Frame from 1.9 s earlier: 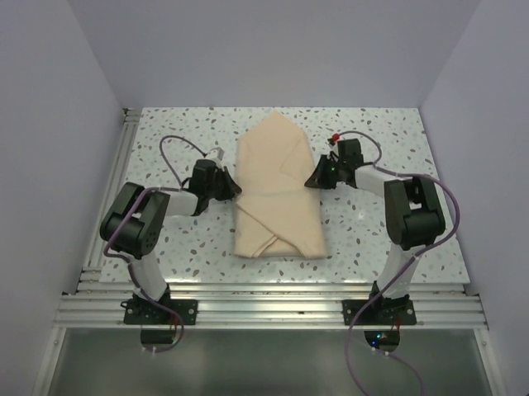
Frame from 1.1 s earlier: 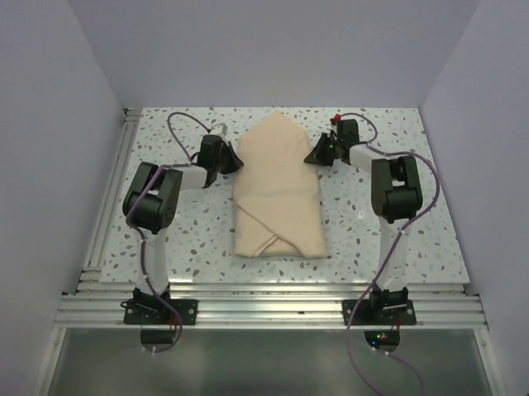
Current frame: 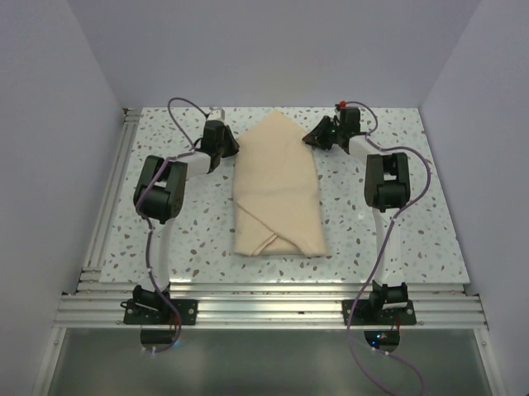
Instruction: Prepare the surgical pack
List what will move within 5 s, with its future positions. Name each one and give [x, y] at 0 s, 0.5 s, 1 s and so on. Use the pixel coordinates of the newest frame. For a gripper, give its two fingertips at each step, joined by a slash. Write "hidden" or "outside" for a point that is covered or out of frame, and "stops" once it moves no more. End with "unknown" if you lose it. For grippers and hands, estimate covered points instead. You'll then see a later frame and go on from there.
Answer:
beige wrapping cloth: [277, 191] [277, 191] [277, 191] [277, 191] [277, 189] [276, 184] [277, 187] [279, 196] [280, 219] [280, 225] [279, 231]
robot's left gripper: [235, 146]/[237, 146] [230, 141]/[240, 139] [235, 140]/[244, 139] [241, 139]/[241, 139] [239, 138]/[239, 138] [235, 131]/[235, 131] [239, 142]/[239, 142] [235, 161]/[235, 161] [238, 203]/[238, 203] [238, 232]/[238, 232] [241, 233]/[241, 233]
robot's right gripper: [304, 140]/[307, 142] [305, 137]/[313, 142] [305, 134]/[312, 138] [305, 136]/[305, 136] [305, 136]/[305, 136] [308, 128]/[308, 128] [315, 138]/[315, 138] [324, 157]/[324, 157] [326, 193]/[326, 193] [327, 228]/[327, 228] [324, 239]/[324, 239]

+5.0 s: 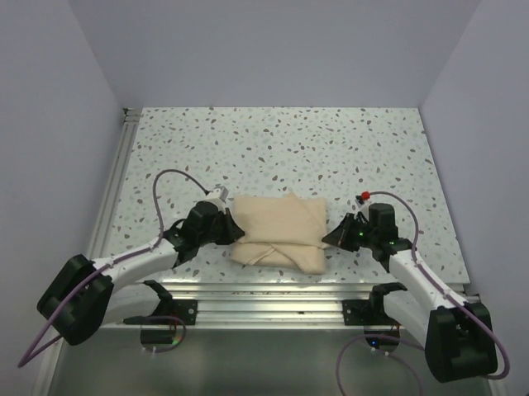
beige wrapping cloth: [279, 232] [274, 233] [274, 233] [274, 229] [276, 211] [281, 201] [280, 201] [280, 202] [279, 202] [279, 202] [286, 191]
robot's left gripper: [241, 232]/[241, 232] [216, 228]/[229, 226] [216, 243]/[232, 242] [228, 256]/[240, 255] [238, 230]/[243, 229] [230, 211]/[244, 209] [229, 225]/[243, 224] [250, 249]/[250, 249] [270, 251]/[270, 251] [282, 243]/[282, 243] [278, 225]/[278, 225]
robot's right gripper: [323, 239]/[323, 239] [321, 235]/[333, 238] [310, 247]/[325, 247] [302, 258]/[314, 258] [300, 239]/[309, 240] [300, 231]/[314, 231] [304, 222]/[317, 219] [285, 206]/[297, 197] [278, 208]/[288, 197] [274, 204]/[283, 192] [271, 199]/[280, 186]

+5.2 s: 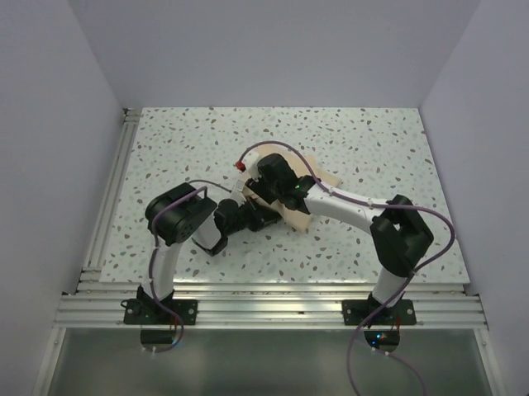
beige wrapping cloth: [289, 186] [288, 183] [288, 180] [289, 185] [293, 183] [294, 181] [293, 180] [292, 178] [287, 175] stops
robot's left gripper: [281, 215]/[281, 215] [280, 212]/[280, 212] [279, 213]/[279, 213] [281, 212]/[281, 212] [283, 209]/[283, 209] [283, 208]/[283, 208] [284, 205]/[284, 205] [285, 203]/[285, 203] [286, 199]/[286, 199] stops
robot's right gripper: [265, 189]/[274, 177] [272, 179]/[283, 167] [278, 181]/[287, 170] [283, 174]/[283, 174] [286, 166]/[286, 166] [276, 179]/[276, 179] [274, 185]/[274, 185] [270, 182]/[271, 182] [264, 182]/[264, 182] [264, 183]/[264, 183] [266, 178]/[266, 178]

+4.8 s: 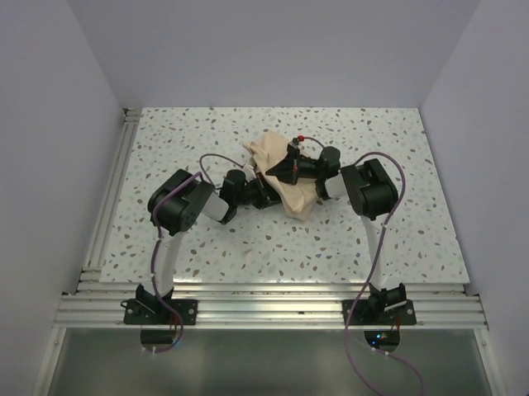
beige wrapping cloth: [286, 173] [286, 174] [289, 177] [288, 179] [286, 181] [283, 184] [283, 184] [283, 184] [272, 194] [269, 197] [269, 200]
robot's left gripper: [285, 197]/[285, 197] [282, 196]/[282, 196] [280, 195]/[280, 195] [277, 196]/[280, 194] [255, 210]/[264, 204] [226, 220]/[241, 214] [203, 202]/[225, 198] [199, 197]/[222, 194] [200, 193]/[222, 190] [218, 168]/[239, 165] [237, 175]/[239, 175]
robot's right gripper: [265, 176]/[265, 176] [265, 184]/[265, 184] [269, 194]/[269, 194] [267, 194]/[268, 195] [258, 195]/[263, 200] [261, 183]/[269, 184] [286, 177]/[300, 175] [286, 185]/[288, 185] [266, 221]/[269, 220] [286, 215]/[302, 211] [299, 212]/[308, 212]

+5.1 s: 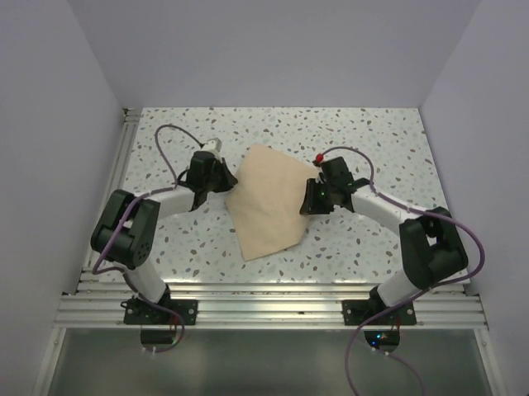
robot's left gripper: [236, 181]/[236, 181] [235, 211]/[235, 211] [211, 230]/[230, 225] [204, 192]/[227, 189] [230, 204]/[250, 206] [229, 230]/[250, 229] [236, 223]/[246, 222] [238, 219]/[238, 219] [239, 217]/[239, 217] [241, 224]/[243, 224] [222, 222]/[246, 223]
robot's right gripper: [302, 211]/[307, 212] [310, 192]/[314, 193] [316, 189]/[334, 192] [316, 210]/[335, 214] [312, 198]/[333, 198] [309, 200]/[327, 198] [307, 202]/[314, 201] [304, 197]/[304, 197] [303, 193]/[303, 193] [306, 193]/[308, 194] [314, 192]/[329, 194]

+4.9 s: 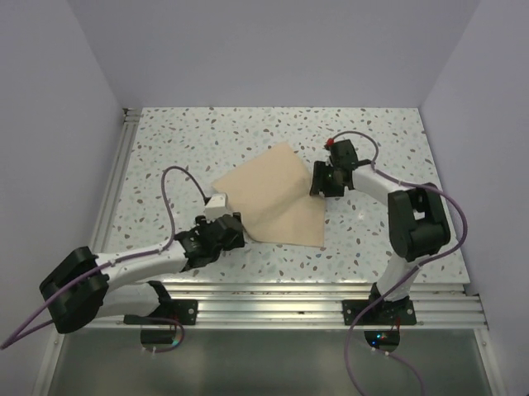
beige wrapping cloth: [275, 198] [275, 198] [276, 198] [278, 199] [281, 200] [284, 202] [287, 207] [293, 210] [291, 209] [287, 206] [291, 200]
robot's left gripper: [216, 234]/[240, 232] [265, 186]/[285, 198] [265, 189]/[279, 201] [276, 195]/[281, 201] [283, 198]/[285, 200] [286, 199]/[287, 200] [288, 205]/[289, 205] [286, 209]/[296, 219] [285, 210]/[291, 216] [286, 209]/[287, 210] [291, 199]/[292, 200]
robot's right gripper: [311, 193]/[325, 194] [316, 199]/[333, 201] [316, 205]/[333, 206] [313, 209]/[330, 211] [313, 211]/[330, 213] [313, 213]/[329, 214] [313, 212]/[329, 214] [320, 210]/[336, 212] [326, 211]/[341, 214] [328, 213]/[341, 216] [314, 215]/[323, 217]

